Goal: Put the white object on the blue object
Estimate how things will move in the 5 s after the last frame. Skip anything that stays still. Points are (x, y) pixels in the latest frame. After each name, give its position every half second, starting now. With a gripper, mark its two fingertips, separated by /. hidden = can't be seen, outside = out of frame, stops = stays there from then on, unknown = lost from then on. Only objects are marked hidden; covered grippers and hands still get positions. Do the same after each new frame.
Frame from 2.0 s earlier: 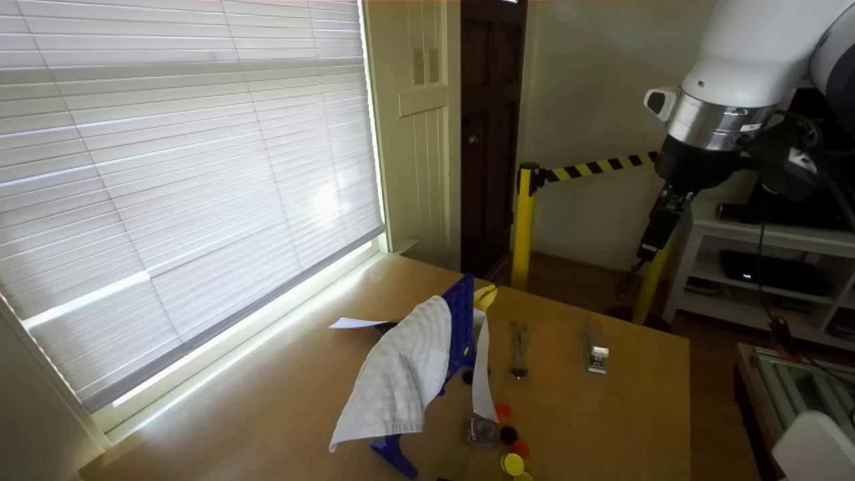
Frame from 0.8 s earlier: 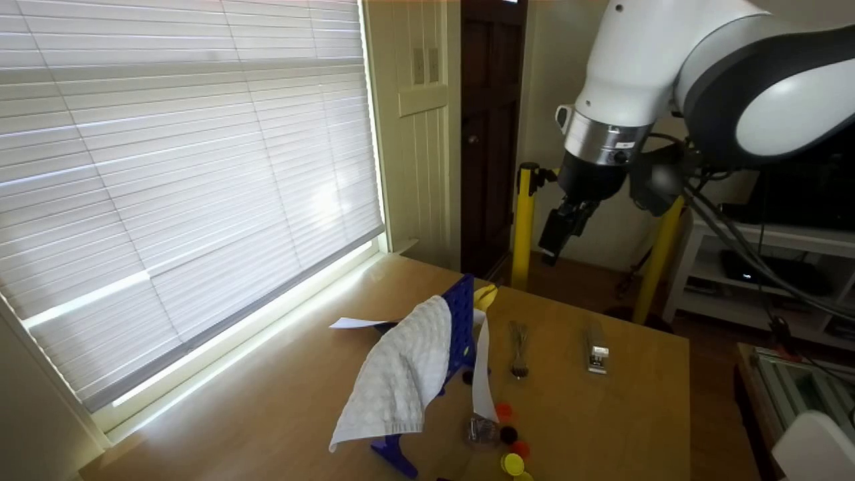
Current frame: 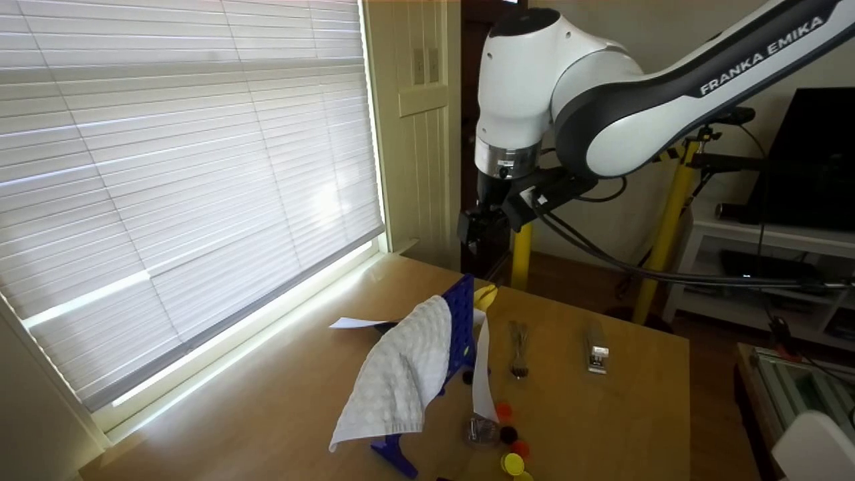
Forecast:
gripper: (513, 229)/(475, 250) (503, 239)/(467, 257) (491, 264)/(457, 281) (481, 275)/(452, 294) (475, 288)/(447, 305) (473, 290)/(444, 305) (471, 296)/(446, 310) (474, 300)/(452, 313) (475, 302)/(454, 315) (475, 306)/(455, 317) (458, 309)/(451, 313)

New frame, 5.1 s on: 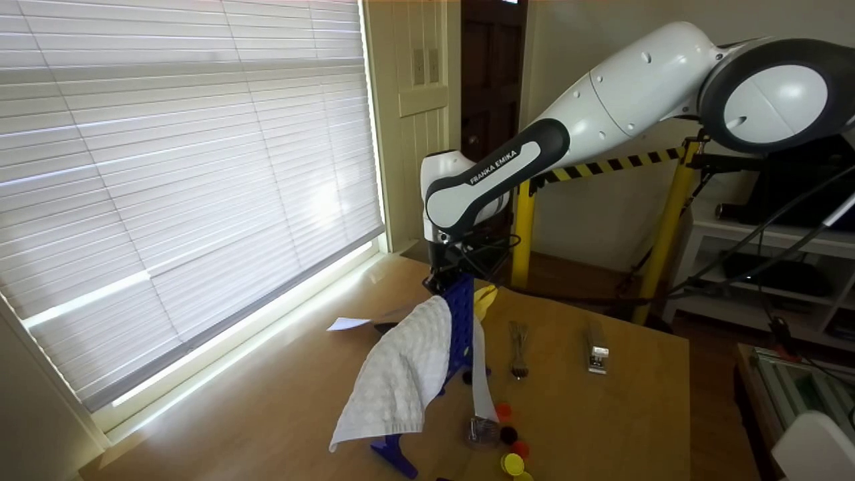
white paper strip: (442, 339) (437, 310) (443, 260) (449, 269) (454, 287) (459, 304) (457, 309) (467, 321) stops
gripper: (451, 308)/(449, 310) (442, 287)/(442, 287) (449, 216)/(448, 216) (473, 210)/(472, 213) (477, 246)/(477, 247) (471, 262)/(471, 263) (468, 264)/(467, 265) (468, 273)/(466, 274) (470, 261)/(451, 282) (472, 231)/(436, 264) (474, 200)/(441, 217)

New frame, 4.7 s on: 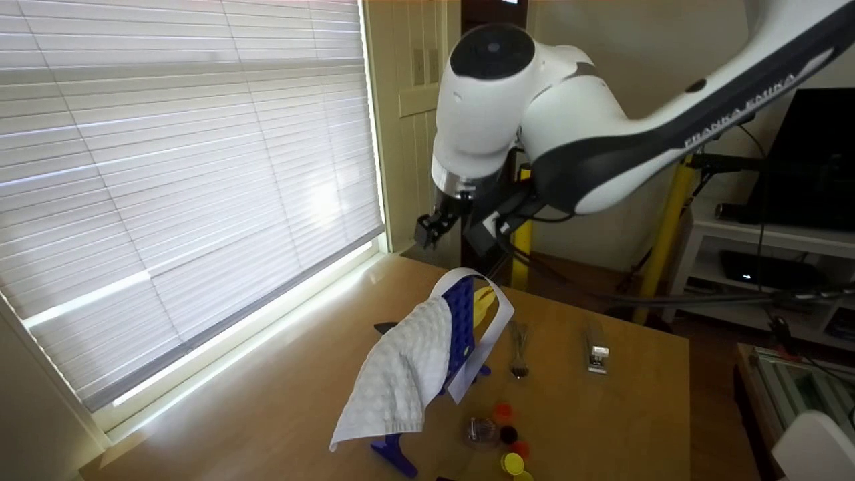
gripper: (468, 216)/(432, 243) (477, 211)/(452, 219) (464, 247)/(459, 247) (456, 268)/(456, 268) (458, 274)/(457, 274) (456, 272)/(456, 272) (452, 275)/(452, 275) (446, 278)/(446, 277) (446, 281)/(445, 281) (448, 260)/(447, 260) (455, 210)/(455, 210)

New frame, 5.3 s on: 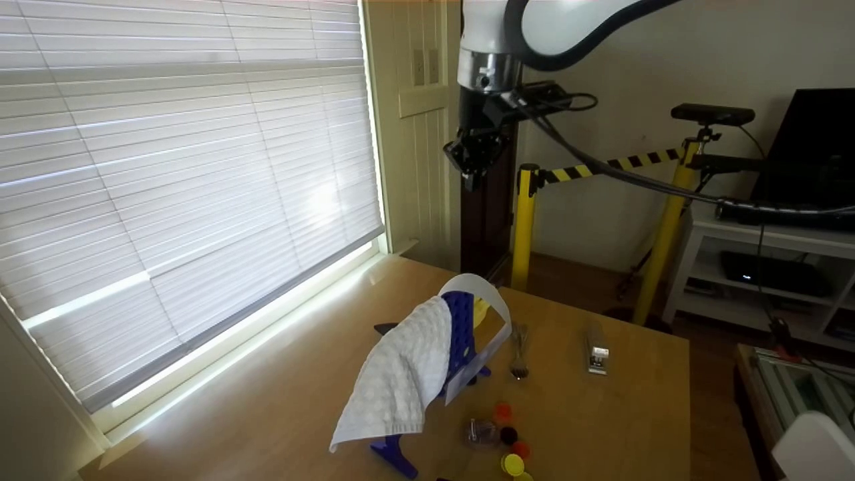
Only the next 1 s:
gripper: (476, 185)/(472, 187) (535, 154)/(522, 164) (548, 158)/(532, 175)

